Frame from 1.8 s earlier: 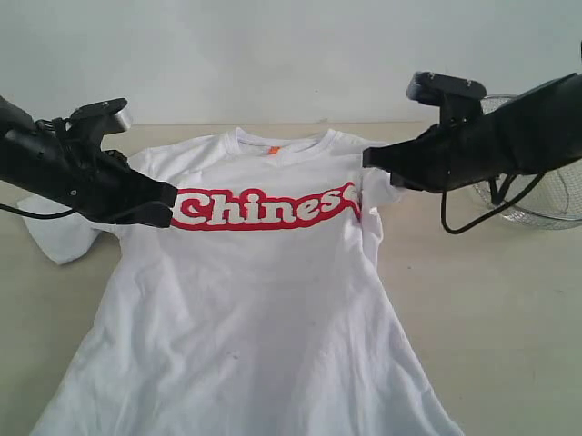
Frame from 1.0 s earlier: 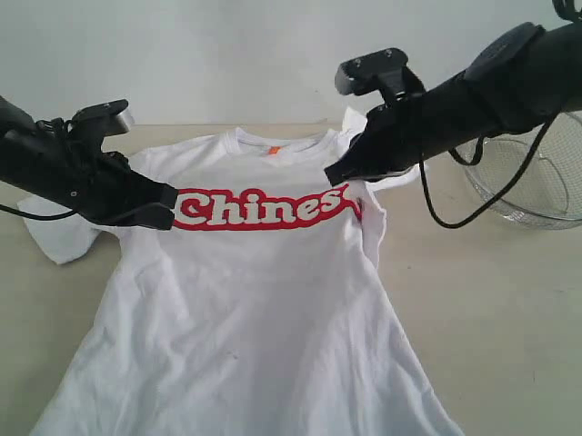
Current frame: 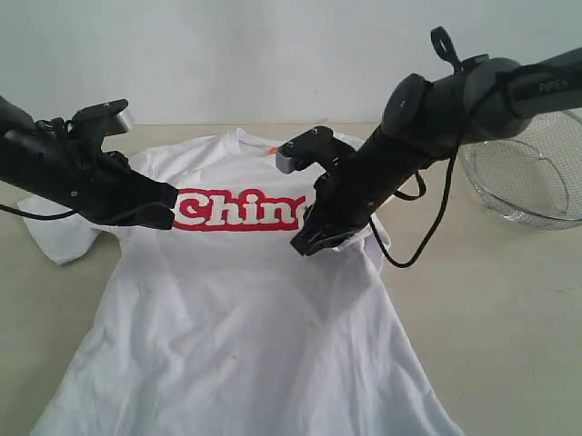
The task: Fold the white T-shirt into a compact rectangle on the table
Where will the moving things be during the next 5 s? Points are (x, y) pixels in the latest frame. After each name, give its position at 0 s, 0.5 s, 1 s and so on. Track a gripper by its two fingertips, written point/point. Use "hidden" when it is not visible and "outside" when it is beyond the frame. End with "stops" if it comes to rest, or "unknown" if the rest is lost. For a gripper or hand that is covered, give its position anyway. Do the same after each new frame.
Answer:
robot's left gripper: (170, 222)/(172, 222) (196, 211)/(199, 211) (281, 169)/(283, 169) (319, 164)/(329, 165) (329, 174)/(352, 181) (338, 192)/(340, 193) (331, 167)/(333, 167) (288, 166)/(290, 166) (326, 148)/(331, 150) (313, 168)/(327, 176) (295, 187)/(315, 198)
robot's right gripper: (301, 250)/(310, 243) (311, 185)/(348, 169) (426, 188)/(441, 185) (457, 210)/(457, 210) (458, 211)/(458, 211) (458, 211)/(458, 211) (458, 211)/(458, 211) (459, 211)/(459, 211) (454, 203)/(454, 203) (456, 206)/(456, 206) (459, 211)/(459, 211)

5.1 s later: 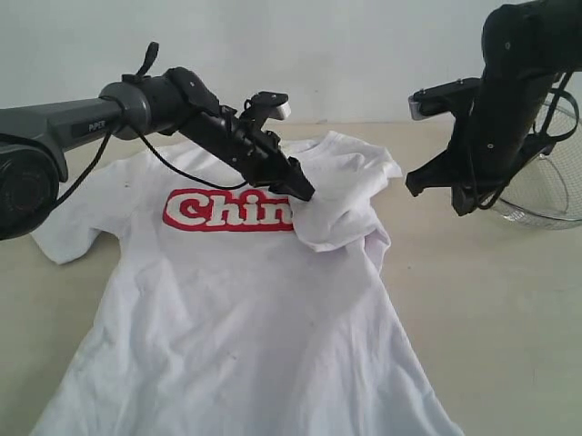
robot's left gripper: (296, 187)/(317, 197) (308, 196)/(312, 198) (309, 171)/(310, 172) (275, 160)/(277, 161) (262, 193)/(264, 193) (264, 202)/(266, 202) (273, 193)/(287, 193) (280, 170)/(282, 170) (329, 311)/(331, 312) (343, 373)/(345, 374) (378, 358)/(380, 360)
robot's right gripper: (459, 211)/(459, 211) (459, 211)/(459, 211) (459, 212)/(460, 212) (455, 207)/(455, 207) (451, 202)/(451, 202) (414, 159)/(414, 159) (370, 126)/(371, 126) (357, 149)/(357, 149) (366, 156)/(366, 156) (377, 161)/(377, 161) (375, 140)/(375, 140)

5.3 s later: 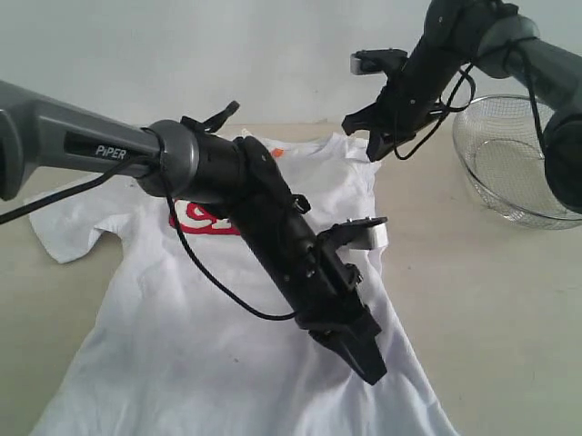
robot's left gripper: (384, 380)/(386, 381) (320, 333)/(322, 335) (296, 309)/(299, 310) (275, 299)/(277, 300) (274, 300)/(276, 301) (286, 302)/(288, 302) (322, 327)/(324, 328) (347, 393)/(350, 395) (346, 430)/(349, 431) (216, 259)/(218, 261) (54, 173)/(57, 173)
robot's right gripper: (371, 158)/(371, 158) (381, 174)/(381, 174) (360, 276)/(361, 276) (360, 270)/(360, 270) (434, 255)/(434, 255) (409, 180)/(410, 180) (363, 167)/(363, 167) (371, 180)/(371, 180) (405, 170)/(405, 170) (377, 100)/(377, 100) (340, 176)/(340, 176)

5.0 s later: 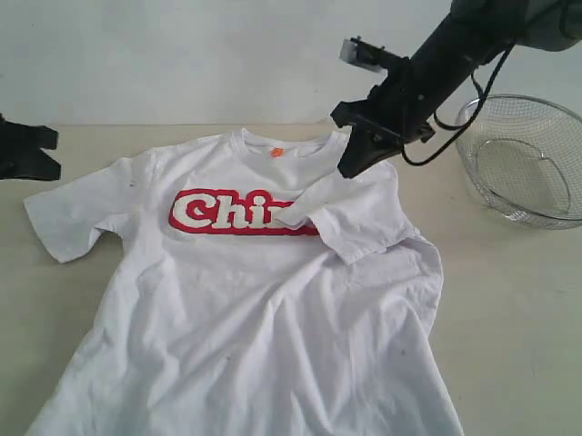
white T-shirt: (248, 290) (248, 290) (248, 290) (249, 290) (251, 290) (249, 288) (254, 290) (259, 293) stops
robot's left gripper: (54, 173)/(57, 173) (47, 184)/(50, 181) (20, 203)/(44, 188) (29, 205)/(53, 188) (57, 203)/(59, 202) (58, 151)/(60, 149) (164, 145)/(165, 144) (217, 146)/(231, 142) (196, 121)/(198, 121) (143, 197)/(145, 196) (65, 363)/(68, 362)
robot's right gripper: (340, 176)/(340, 176) (301, 221)/(301, 221) (301, 229)/(302, 229) (301, 229)/(301, 229) (301, 229)/(301, 229) (301, 229)/(301, 229) (301, 229)/(301, 229) (301, 229)/(301, 229) (314, 218)/(315, 218) (431, 245)/(431, 245) (505, 432)/(509, 432)

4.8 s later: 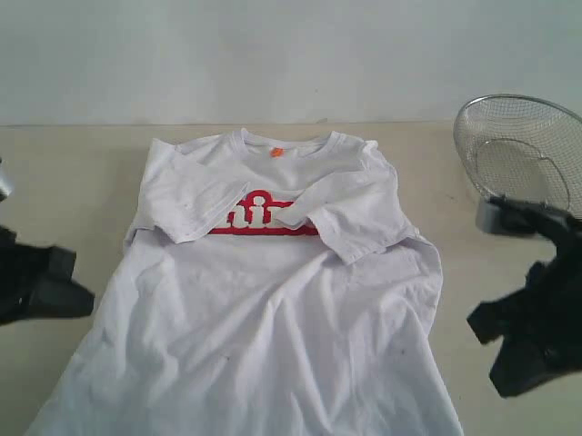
white T-shirt: (262, 294) (262, 294) (262, 294) (262, 294) (260, 293) (256, 291) (255, 279) (255, 265) (268, 254) (279, 245) (279, 245)
robot's left gripper: (91, 300)/(95, 299) (43, 404)/(47, 403) (25, 408)/(29, 407) (23, 406)/(28, 405) (20, 402)/(24, 401) (17, 398)/(22, 397) (17, 398)/(22, 397) (9, 390)/(13, 389) (5, 387)/(10, 386) (11, 383)/(15, 382) (38, 350)/(42, 349)
robot's right gripper: (492, 379)/(492, 379) outside outside outside outside (378, 405)/(378, 405) (398, 245)/(398, 245) (402, 161)/(403, 161) (379, 112)/(380, 112) (361, 133)/(391, 134) (329, 100)/(383, 108)

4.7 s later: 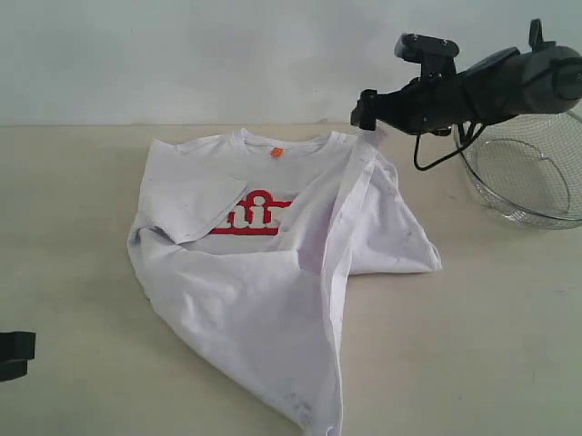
white T-shirt: (279, 245) (279, 245) (279, 245) (279, 245) (279, 245) (279, 245) (279, 245) (279, 245) (283, 235) (283, 216) (283, 202)
robot's left gripper: (20, 367)/(25, 366) (47, 346)/(50, 345) (148, 372)/(151, 372) (255, 392)/(258, 392) outside (203, 377)/(206, 375) (210, 391)/(245, 352) (223, 394)/(255, 357) (267, 344)/(270, 342) (207, 210)/(209, 208) (182, 126)/(185, 124)
robot's right gripper: (352, 117)/(406, 123) (318, 103)/(369, 113) (334, 118)/(336, 118) (332, 125)/(333, 125) (340, 118)/(341, 118) (340, 118)/(341, 118) (340, 117)/(342, 117) (339, 114)/(341, 114) (357, 105)/(359, 106) (362, 106)/(363, 107) (363, 107)/(365, 107)

